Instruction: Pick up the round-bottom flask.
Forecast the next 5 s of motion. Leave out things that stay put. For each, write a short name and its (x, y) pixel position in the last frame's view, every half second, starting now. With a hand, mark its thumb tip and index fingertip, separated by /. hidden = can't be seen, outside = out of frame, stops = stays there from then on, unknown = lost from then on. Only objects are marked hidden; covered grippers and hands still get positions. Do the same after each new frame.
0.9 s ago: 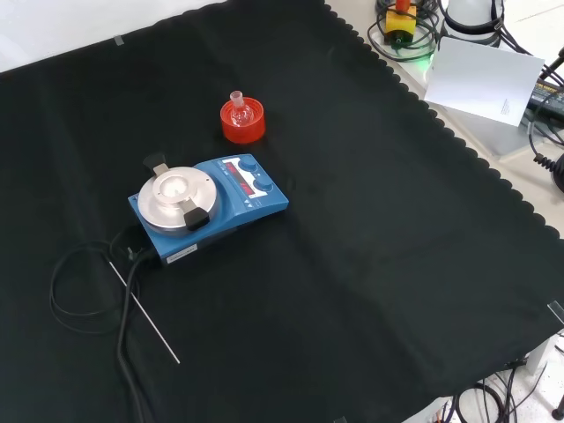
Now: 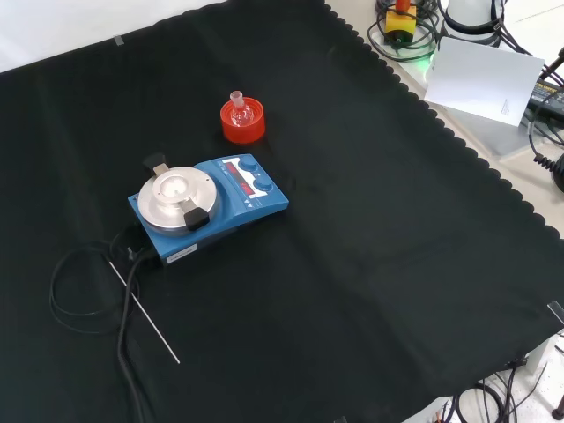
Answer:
white five-fingered robot hand: outside outside outside (258, 39)/(205, 23) (252, 55)/(201, 41) (246, 71)/(196, 59) (247, 80)/(201, 70) (249, 87)/(209, 79) (251, 94)/(215, 88) (252, 100)/(215, 93) (250, 103)/(214, 96)

